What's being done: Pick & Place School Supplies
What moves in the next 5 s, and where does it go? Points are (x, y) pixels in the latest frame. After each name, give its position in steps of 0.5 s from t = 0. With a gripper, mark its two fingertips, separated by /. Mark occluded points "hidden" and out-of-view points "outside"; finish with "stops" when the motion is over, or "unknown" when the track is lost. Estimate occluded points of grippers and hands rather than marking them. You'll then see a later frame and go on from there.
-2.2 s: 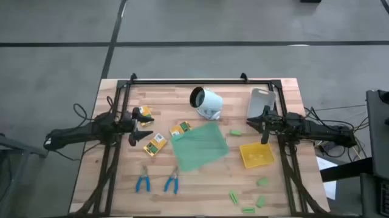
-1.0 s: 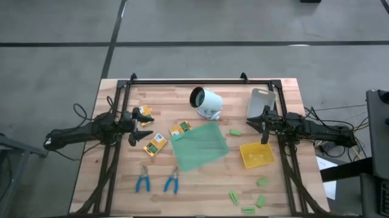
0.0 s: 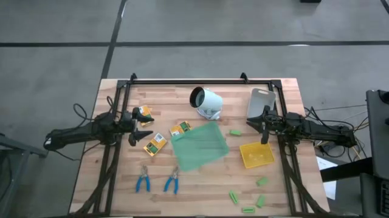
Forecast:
robot's left gripper: (154, 122)/(154, 133) (154, 121)/(154, 133) (155, 121)/(154, 132) (154, 119)/(154, 129) (153, 115)/(155, 125) (150, 109)/(153, 119) (151, 102)/(156, 110) (147, 115)/(155, 121) (135, 142)/(145, 148) (135, 157)/(147, 159) (136, 168)/(149, 170)

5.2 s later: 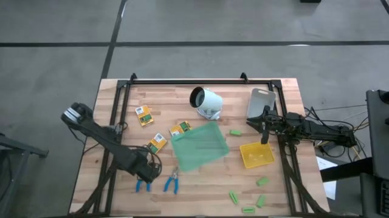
blue-handled pliers: (143, 180) (143, 180) (143, 180) (143, 180) (143, 180) (146, 179) (157, 170) (169, 152) (178, 139) (188, 130) (194, 128)
robot's left gripper: (136, 169)/(149, 171) (138, 169)/(151, 171) (140, 171)/(150, 173) (142, 172)/(149, 173) (143, 172)/(147, 173) (147, 170)/(152, 171) (161, 160)/(165, 162) (170, 140)/(172, 144) (177, 128)/(180, 132) (189, 118)/(191, 122) (196, 119)/(197, 124)

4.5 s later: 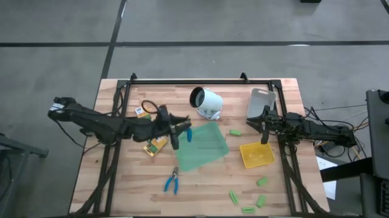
blue-handled pliers: (188, 130) (194, 128) (203, 125) (207, 117) (211, 110) stops
robot's left gripper: (189, 118)/(191, 122) (196, 119)/(197, 124) (205, 115)/(206, 120) (213, 101)/(215, 106) stops
robot's right gripper: (246, 122)/(246, 120) (247, 119)/(247, 116) (247, 118)/(248, 115) (251, 110)/(251, 109) (246, 112)/(246, 110) (245, 111)/(245, 106) (245, 111)/(244, 106) (240, 113)/(240, 105) (227, 114)/(228, 104) (217, 122)/(217, 110) (206, 123)/(207, 111)

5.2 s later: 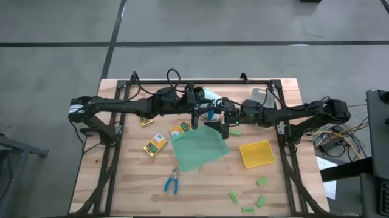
robot's left gripper: (213, 101)/(214, 106) (213, 101)/(214, 106) (213, 101)/(214, 106) (213, 101)/(214, 106) (213, 101)/(214, 106) (213, 101)/(214, 106) (213, 101)/(214, 106) (212, 98)/(214, 105) (211, 96)/(213, 105) (211, 95)/(213, 105) (204, 91)/(207, 102)

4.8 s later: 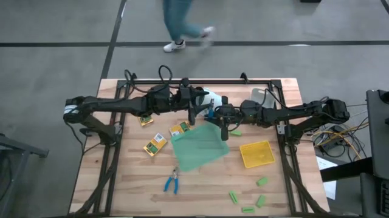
blue-handled pliers: (211, 110) (211, 110) (228, 96) (252, 91) (256, 96) (260, 100) (262, 101) (260, 102) (257, 105) (255, 107) (255, 108)
robot's left gripper: (208, 92)/(211, 103) (197, 90)/(200, 101) (191, 87)/(195, 97) stops
robot's right gripper: (205, 118)/(205, 116) (205, 117)/(205, 116) (221, 102)/(222, 100) (242, 98)/(243, 97) (249, 104)/(250, 104) (254, 104)/(255, 104) (256, 102)/(258, 103) (255, 106)/(256, 106) (254, 111)/(255, 111) stops

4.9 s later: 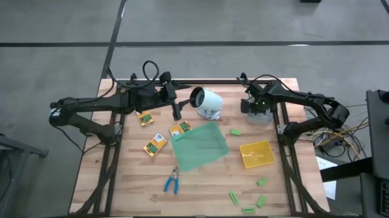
robot's left gripper: (191, 86)/(194, 97) (191, 86)/(194, 97) (191, 85)/(194, 96) (190, 84)/(194, 96) (190, 84)/(194, 96) (190, 85)/(194, 96) (184, 86)/(189, 96) (176, 101)/(182, 108) (170, 125)/(176, 130) (163, 145)/(170, 150) (163, 164)/(170, 170)
robot's right gripper: (253, 112)/(254, 112) (252, 112)/(254, 112) (252, 112)/(254, 112) (250, 112)/(256, 112) (250, 112)/(256, 111) (249, 105)/(253, 105) (246, 78)/(248, 77) (244, 74)/(246, 73) (235, 78)/(238, 77) (232, 83)/(234, 81) (231, 90)/(232, 87)

